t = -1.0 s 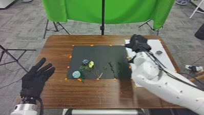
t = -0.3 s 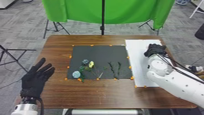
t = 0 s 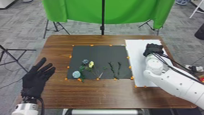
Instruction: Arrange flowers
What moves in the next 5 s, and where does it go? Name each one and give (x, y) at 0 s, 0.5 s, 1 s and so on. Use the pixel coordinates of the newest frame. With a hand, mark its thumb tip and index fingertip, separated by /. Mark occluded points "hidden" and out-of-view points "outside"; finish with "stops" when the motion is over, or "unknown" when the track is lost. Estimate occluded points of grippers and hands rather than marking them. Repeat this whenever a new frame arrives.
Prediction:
right hand: (144, 55)/(147, 51) (133, 54)/(134, 50) (120, 59)/(121, 54) (108, 64)/(108, 59) (102, 66)/(102, 62) (119, 59)/(121, 55) (137, 51)/(140, 47) (150, 46)/(155, 42) (147, 48)/(150, 45) (143, 51)/(146, 48) (129, 54)/(131, 51)

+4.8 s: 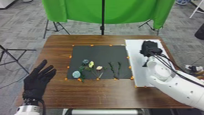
pale pink flower head: hidden (149, 48) (149, 48) (149, 48) (149, 48) hidden hidden hidden (126, 60) (125, 62) (125, 65)
left hand: (55, 70)/(52, 66) (56, 70)/(53, 66) (56, 70)/(53, 66) (55, 70)/(52, 66) (54, 69)/(51, 66) (54, 69)/(51, 66) (56, 68)/(53, 64) (56, 68)/(53, 64) (58, 69)/(55, 65) stops
right hand: (141, 52)/(143, 50) (112, 56)/(113, 52) (114, 63)/(116, 59) (128, 54)/(131, 51) (141, 46)/(145, 42) (146, 46)/(148, 43) (148, 50)/(149, 46) (145, 50)/(146, 46) (133, 56)/(134, 53) (128, 59)/(129, 54) (132, 56)/(130, 49)

